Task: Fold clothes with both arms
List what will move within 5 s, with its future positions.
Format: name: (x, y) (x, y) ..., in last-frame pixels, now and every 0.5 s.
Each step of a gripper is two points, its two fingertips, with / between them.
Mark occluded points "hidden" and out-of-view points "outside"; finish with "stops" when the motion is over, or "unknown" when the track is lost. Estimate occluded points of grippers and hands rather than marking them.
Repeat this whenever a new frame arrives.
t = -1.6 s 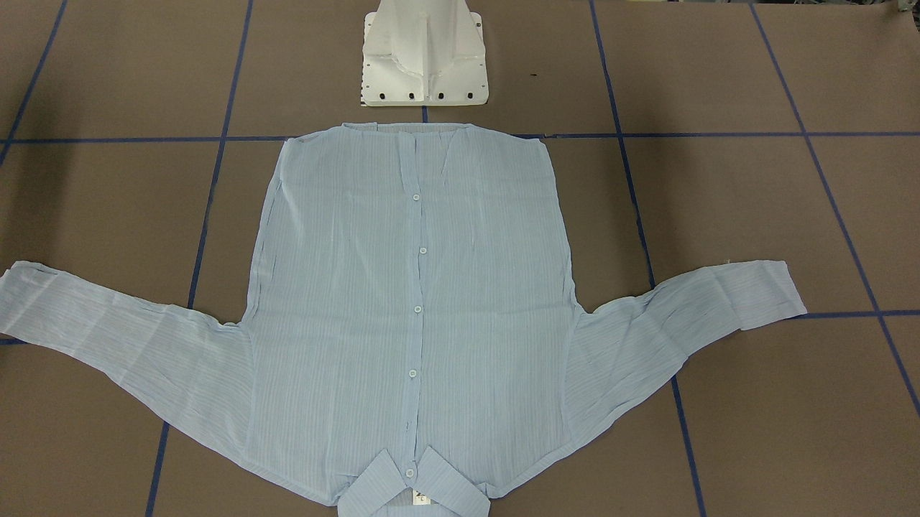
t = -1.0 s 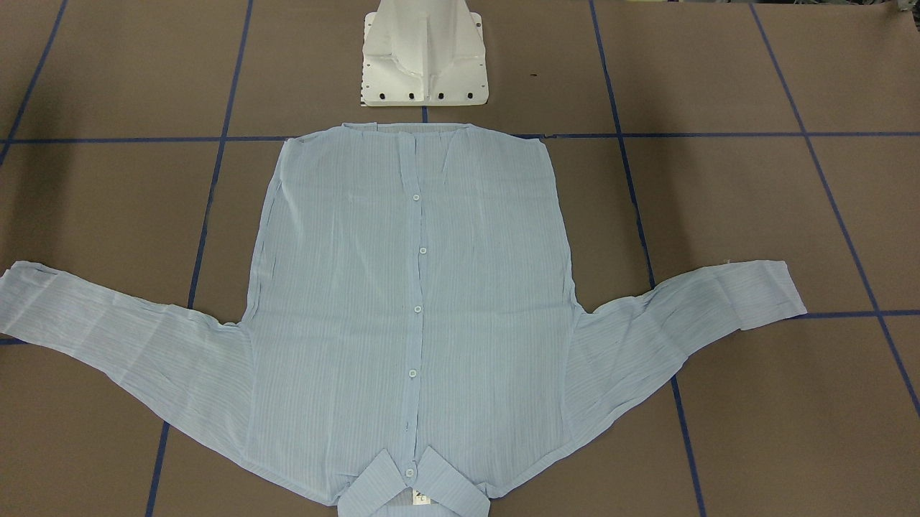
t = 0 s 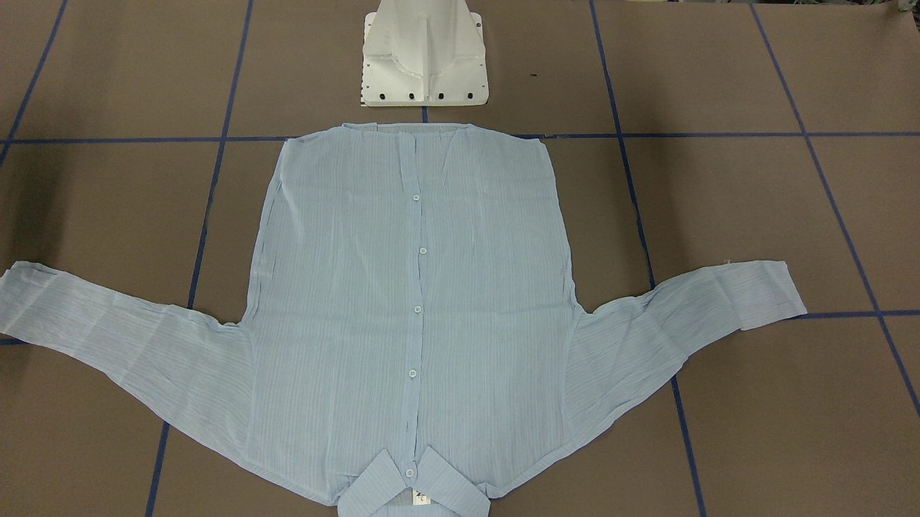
light blue button-up shirt: (408, 326) (408, 326) (408, 326) (408, 326) (408, 326) (409, 326) (416, 326) (424, 326) (434, 326) stops
robot's right gripper: outside outside outside outside outside outside (56, 306)/(56, 307) (233, 312)/(232, 312) (406, 359)/(405, 359) (481, 350)/(480, 350) (503, 348)/(502, 348)

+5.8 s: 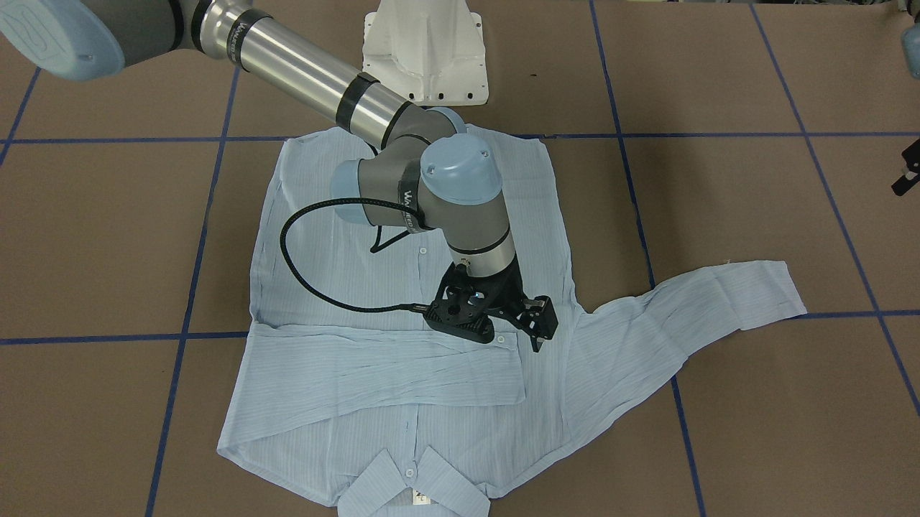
robot's left gripper: outside/(897, 194) (870, 265)/(823, 256) (829, 283)/(786, 274) (823, 284)/(781, 277) (807, 277)/(768, 272) (796, 271)/(770, 268) (790, 268)/(774, 266) (787, 268)/(776, 266) (782, 267)/(779, 267) stops
robot's right gripper: (537, 348)/(485, 334) (473, 327)/(424, 311) (405, 313)/(359, 297) (357, 302)/(312, 288) (323, 296)/(278, 281) (315, 290)/(270, 276) stops

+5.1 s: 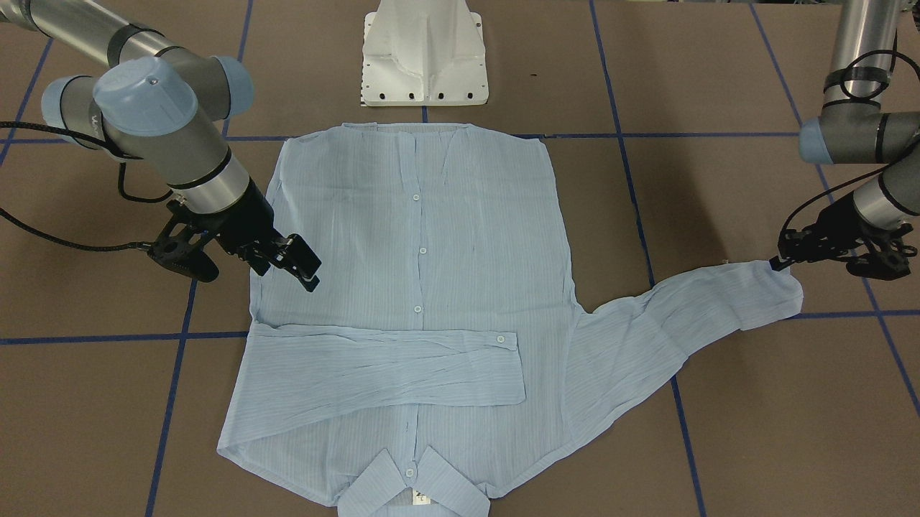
light blue button-up shirt: (440, 325) (433, 325) (426, 324) (419, 323) (412, 321) stops
robot's left gripper: (772, 268)/(771, 268) (715, 289)/(715, 289) (550, 292)/(550, 292) (396, 294)/(396, 294) (350, 290)/(350, 290) (331, 281)/(322, 281) (354, 241)/(300, 235) (443, 191)/(397, 181) (479, 172)/(437, 161) stops
robot's right gripper: (313, 287)/(268, 273) (283, 282)/(238, 268) (218, 278)/(172, 267) (180, 277)/(133, 266) (175, 278)/(128, 266) (179, 278)/(132, 265) (232, 243)/(187, 232) (281, 184)/(241, 172) (297, 168)/(262, 153) (301, 160)/(268, 143) (307, 152)/(274, 135)

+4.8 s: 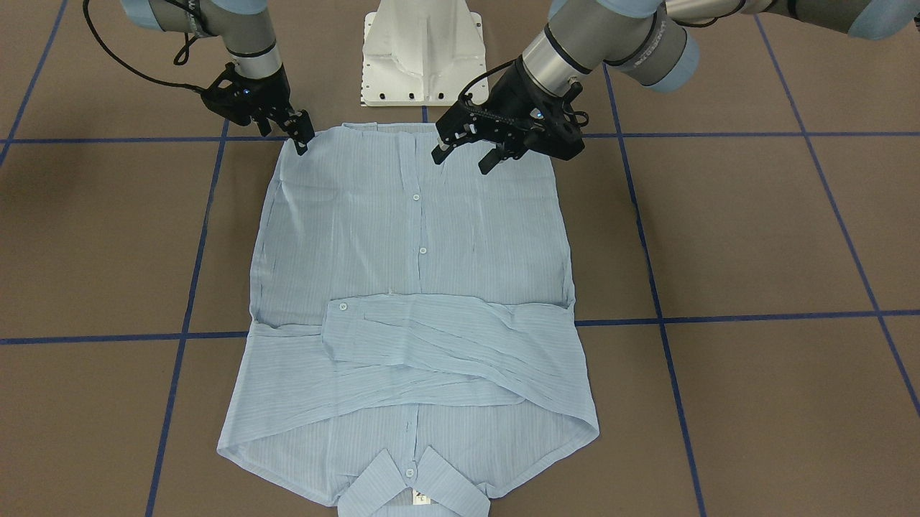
robot's left gripper: (479, 172)/(436, 161) (479, 173)/(436, 162) (479, 173)/(436, 163) (481, 166)/(440, 162) (503, 133)/(464, 138) (541, 134)/(507, 143) (552, 137)/(521, 147) (553, 141)/(524, 151) (548, 146)/(532, 151) stops
robot's right gripper: (302, 155)/(269, 137) (310, 151)/(279, 136) (297, 150)/(291, 146) stops

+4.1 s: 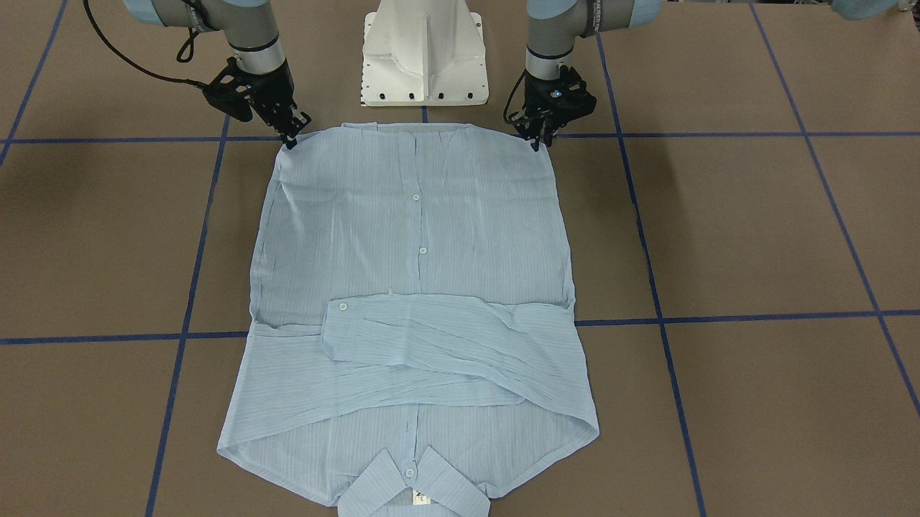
light blue button-up shirt: (410, 320) (410, 320) (410, 320) (409, 316) (409, 308) (408, 300) (409, 308) (410, 333) (411, 357) (411, 367) (411, 371)
robot's left gripper: (546, 147)/(534, 151) (546, 147)/(534, 151) (546, 147)/(534, 152) (543, 148)/(537, 150) (528, 131)/(527, 131) (516, 95)/(516, 95) (543, 143)/(543, 143) (574, 224)/(573, 224) (590, 319)/(590, 319) (595, 372)/(595, 372) (597, 398)/(597, 398)
robot's right gripper: (292, 149)/(292, 149) (292, 148)/(292, 148) (292, 149)/(291, 148) (291, 148)/(291, 148) (292, 146)/(291, 146) (277, 105)/(277, 105) (279, 121)/(279, 121) (263, 203)/(263, 203) (261, 311)/(261, 311) (254, 410)/(254, 410) (245, 437)/(244, 437)

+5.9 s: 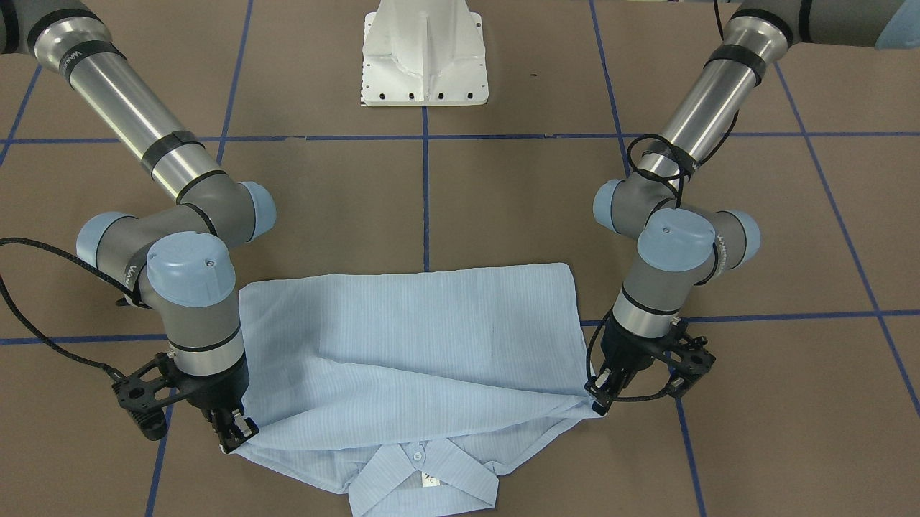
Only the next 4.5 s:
robot's left gripper: (600, 412)/(599, 412) (610, 415)/(605, 418) (631, 415)/(621, 421) (636, 407)/(626, 412) (638, 402)/(628, 406) stops
robot's right gripper: (231, 449)/(231, 449) (230, 449)/(230, 449) (220, 457)/(215, 450) (229, 445)/(202, 415) (251, 365)/(224, 340) (255, 331)/(230, 311) (253, 313)/(241, 303) (253, 309)/(244, 301) (252, 310)/(232, 294) (251, 308)/(242, 301)

